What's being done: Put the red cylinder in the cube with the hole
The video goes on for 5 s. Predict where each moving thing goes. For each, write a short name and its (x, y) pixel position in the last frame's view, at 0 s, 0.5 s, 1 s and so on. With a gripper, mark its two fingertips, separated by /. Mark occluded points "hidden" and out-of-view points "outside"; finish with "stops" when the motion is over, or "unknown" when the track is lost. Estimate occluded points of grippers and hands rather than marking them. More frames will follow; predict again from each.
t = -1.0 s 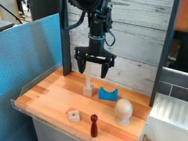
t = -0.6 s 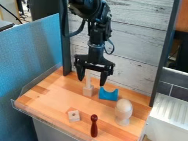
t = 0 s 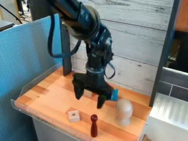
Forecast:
dark red wooden peg: (94, 126) (94, 126) (94, 126) (94, 126) (90, 117) (85, 105) (78, 95) (73, 102) (71, 105) stops
black robot gripper: (78, 99)/(99, 108) (79, 105)/(99, 115) (80, 111)/(100, 121) (83, 118)/(99, 127) (80, 111)/(93, 118) (76, 100)/(86, 105) (69, 92)/(78, 95) (64, 98)/(73, 102) (62, 102)/(71, 105) stops

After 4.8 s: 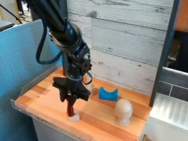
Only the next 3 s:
dark red wooden peg: (70, 106) (72, 106) (75, 106) (77, 106) stops
wooden cube with hole: (73, 116) (75, 116) (77, 117) stops
black robot gripper: (62, 102)/(71, 105) (64, 102)/(74, 105) (67, 102)/(77, 105) (69, 102)/(78, 105) (68, 102)/(80, 106) (66, 102)/(83, 108) (65, 102)/(84, 109)

